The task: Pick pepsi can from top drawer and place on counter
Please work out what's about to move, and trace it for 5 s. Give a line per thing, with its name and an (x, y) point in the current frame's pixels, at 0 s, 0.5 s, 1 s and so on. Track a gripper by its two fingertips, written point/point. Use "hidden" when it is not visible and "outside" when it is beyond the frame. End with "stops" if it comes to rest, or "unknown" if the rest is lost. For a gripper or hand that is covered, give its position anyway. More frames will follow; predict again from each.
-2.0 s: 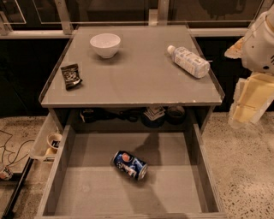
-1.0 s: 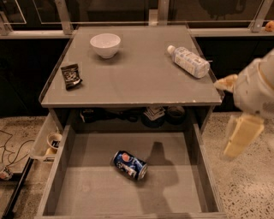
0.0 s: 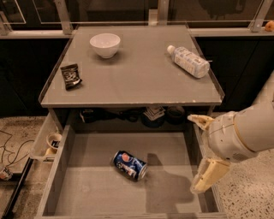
robot gripper with yellow fingers: (188, 117)/(194, 190) (179, 123)/(180, 193) (163, 130)/(157, 193) (159, 131)/(149, 190) (151, 137)/(139, 194) (142, 143)/(127, 197) (138, 145)/(121, 197) (138, 144)/(119, 195) (135, 148)/(119, 188) (129, 155)/(120, 178) (128, 156)/(120, 176)

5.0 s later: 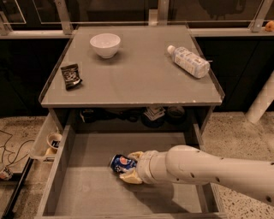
blue pepsi can: (127, 166) (129, 161) (131, 157) (149, 135) (167, 114) (166, 109) (163, 96) (158, 85) (153, 74) (148, 68) (145, 69)
robot gripper with yellow fingers: (128, 156)/(120, 176) (129, 151)/(122, 171) (131, 145)/(125, 167) (150, 123)/(144, 146) (169, 101)/(162, 124) (168, 96)/(161, 120) (164, 82)/(157, 105) (159, 72)/(153, 94) (154, 62)/(148, 82) (149, 55)/(144, 75) (146, 57)/(141, 76)

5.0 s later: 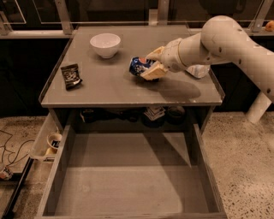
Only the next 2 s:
robot gripper with yellow fingers: (146, 57)/(141, 76) (144, 58)/(139, 76) (143, 59)/(138, 77) (145, 57)/(138, 79) (149, 50)/(140, 86)

